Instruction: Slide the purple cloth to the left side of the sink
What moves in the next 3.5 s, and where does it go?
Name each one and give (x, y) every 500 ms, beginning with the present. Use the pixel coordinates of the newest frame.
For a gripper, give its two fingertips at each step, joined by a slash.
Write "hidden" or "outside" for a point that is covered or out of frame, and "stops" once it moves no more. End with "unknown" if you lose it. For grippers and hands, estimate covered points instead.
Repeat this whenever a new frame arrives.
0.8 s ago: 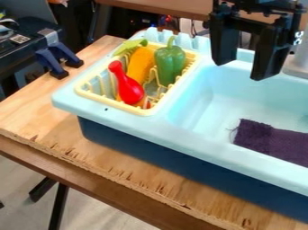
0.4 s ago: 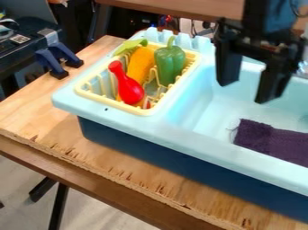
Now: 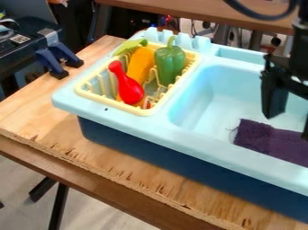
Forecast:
purple cloth: (275, 143) (276, 142) (276, 141) (269, 140) (257, 138) (243, 134) (220, 127) (222, 127)
black robot gripper: (274, 116)/(306, 138) (275, 128)/(306, 148) (276, 139)/(306, 157) (267, 144)/(301, 160) (252, 144)/(288, 160) (234, 137)/(270, 153) (196, 123)/(228, 138) (198, 120)/(228, 137)

